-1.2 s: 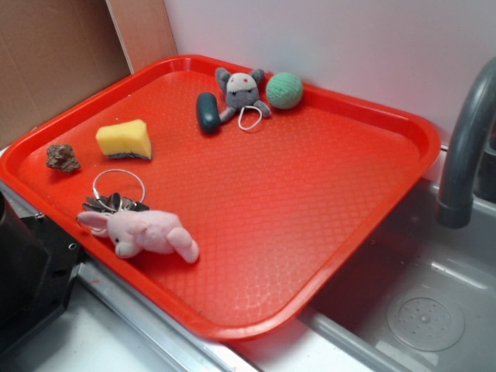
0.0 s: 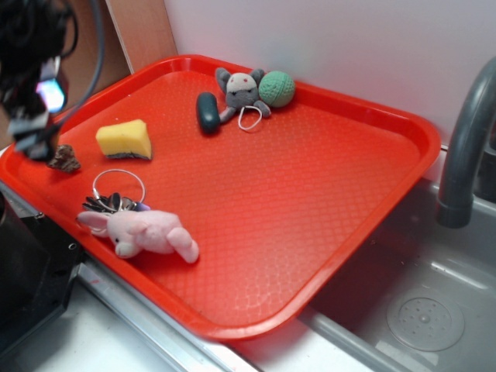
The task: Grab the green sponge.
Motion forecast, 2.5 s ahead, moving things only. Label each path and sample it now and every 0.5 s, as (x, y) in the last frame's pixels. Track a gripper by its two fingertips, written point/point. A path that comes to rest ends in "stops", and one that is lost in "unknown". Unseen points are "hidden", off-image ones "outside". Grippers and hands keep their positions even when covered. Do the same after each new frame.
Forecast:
brown rock: (63, 158) (63, 158) (63, 158) (63, 158) (67, 156) (74, 153)
robot's right gripper: (65, 99)/(61, 137) (74, 150)/(65, 185) (95, 100)/(89, 135) (108, 108)/(98, 143) (143, 136)/(133, 165) (135, 128)/(133, 147)

